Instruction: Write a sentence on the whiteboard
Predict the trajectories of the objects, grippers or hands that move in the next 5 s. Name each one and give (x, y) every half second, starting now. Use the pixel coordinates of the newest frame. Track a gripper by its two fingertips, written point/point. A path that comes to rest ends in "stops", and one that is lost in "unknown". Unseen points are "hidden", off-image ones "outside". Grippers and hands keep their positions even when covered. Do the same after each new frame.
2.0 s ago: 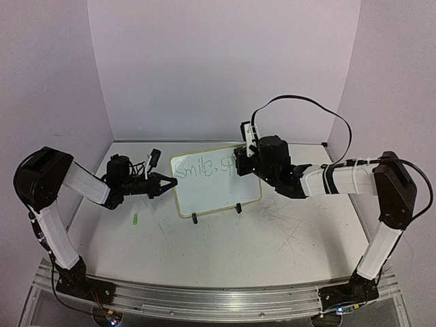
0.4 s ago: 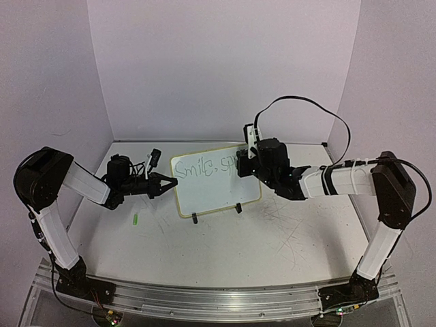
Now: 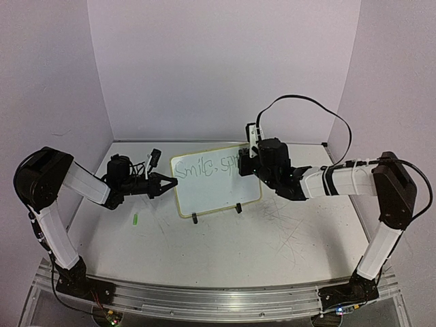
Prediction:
right gripper: (239, 154)/(242, 151) (240, 157)/(243, 153) (241, 155)/(243, 152) (241, 154)/(244, 151) (241, 155)/(244, 152) (242, 161)/(245, 157) (247, 157)/(250, 153) (250, 154)/(252, 151) (248, 154)/(251, 151) (246, 155)/(249, 152) (247, 159)/(250, 156)

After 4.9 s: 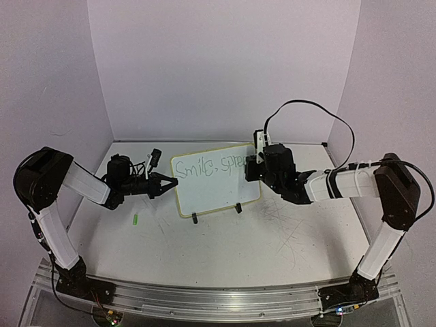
right gripper: (247, 161)/(249, 157) (247, 155)/(250, 151) (248, 154)/(250, 151) (248, 154)/(251, 151) (249, 153)/(252, 150) (252, 151)/(255, 148) (255, 155)/(258, 152) (252, 154)/(255, 150) (252, 161)/(255, 158) (252, 147)/(255, 143) (256, 156)/(258, 153)

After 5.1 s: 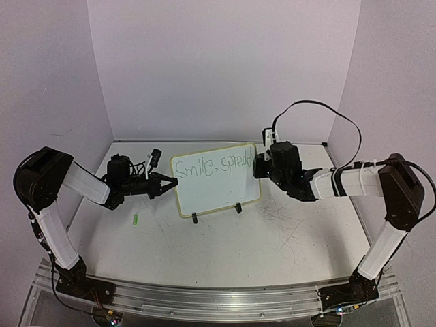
green marker: hidden (257, 148) (221, 179) (213, 185) (212, 181) (209, 180) (207, 174) (207, 178) (202, 179) (199, 179) (195, 181)
right gripper: (256, 158)/(259, 155) (254, 148)/(256, 145) (216, 179)/(219, 176) (208, 185)/(211, 181) (208, 181)/(211, 178) (206, 180)/(208, 176) (204, 173)/(206, 170) (203, 177)/(206, 174) (198, 178)/(201, 175) (195, 178)/(198, 175) (191, 180)/(193, 177)

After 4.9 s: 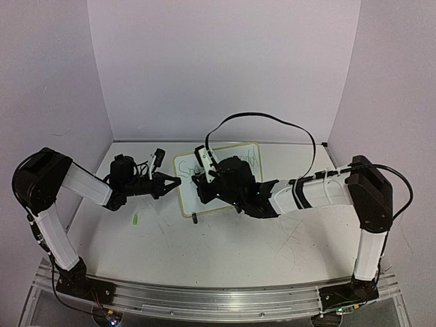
right gripper: (191, 180)/(194, 176) (187, 181)/(190, 178) (191, 181)/(193, 177) (186, 181)/(189, 178) (184, 184)/(187, 181) (190, 192)/(193, 189) (187, 195)/(190, 191) (192, 190)/(195, 186) (195, 184)/(198, 180) stops

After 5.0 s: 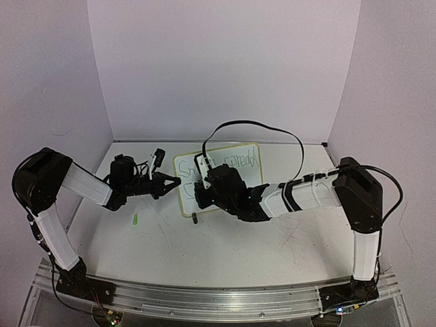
right gripper: (194, 186)/(197, 183) (195, 189)/(198, 185) (196, 190)/(199, 186) (197, 187)/(199, 184) (198, 183)/(201, 180) (200, 187)/(203, 183) (203, 186)/(205, 183) (203, 181)/(206, 178) (202, 181)/(205, 178) (203, 186)/(205, 183) (203, 188)/(205, 185)

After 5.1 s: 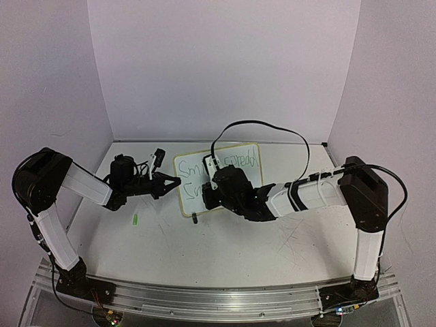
right gripper: (202, 188)/(205, 185) (203, 186)/(205, 182) (204, 185)/(207, 181) (207, 187)/(210, 183) (210, 186)/(213, 183) (213, 178)/(216, 175) (214, 180)/(217, 177) (214, 179)/(217, 176) (211, 180)/(214, 176) (210, 182)/(213, 179) (213, 187)/(216, 184)

